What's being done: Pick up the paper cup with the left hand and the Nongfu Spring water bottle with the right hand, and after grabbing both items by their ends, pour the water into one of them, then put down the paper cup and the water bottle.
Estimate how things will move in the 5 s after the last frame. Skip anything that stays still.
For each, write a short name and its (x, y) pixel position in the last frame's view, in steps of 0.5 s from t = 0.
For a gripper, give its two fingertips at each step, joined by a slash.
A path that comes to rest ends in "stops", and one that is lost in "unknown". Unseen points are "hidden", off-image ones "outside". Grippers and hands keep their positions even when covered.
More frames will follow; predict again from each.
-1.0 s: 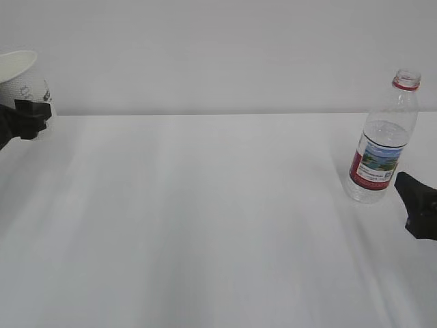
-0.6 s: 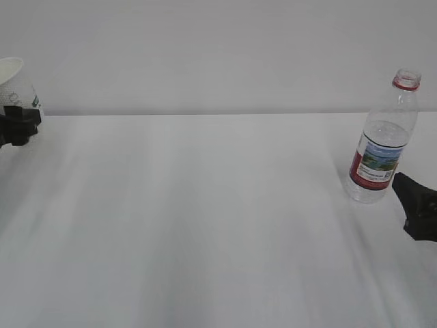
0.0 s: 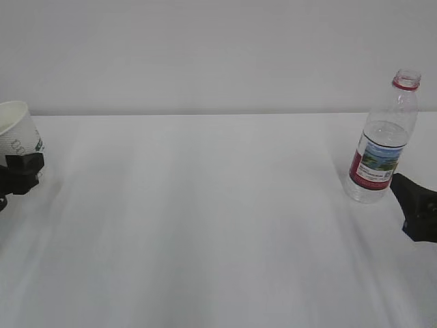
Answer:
white paper cup: (14, 144) (23, 162) (28, 167) (30, 169) stops
robot's left gripper: (21, 156)/(50, 156) (26, 171)/(54, 171) (32, 176)/(59, 176) (36, 179)/(62, 181) (30, 180)/(68, 184) (16, 199)/(56, 204) outside/(41, 207) outside/(24, 172) outside/(3, 126) outside outside
robot's right gripper: (395, 182)/outside (395, 183)/outside (394, 183)/outside (394, 183)/outside (394, 183)/outside (394, 183)/outside (394, 183)/(436, 177) (389, 184)/(431, 178) (405, 154)/outside (424, 116)/outside outside

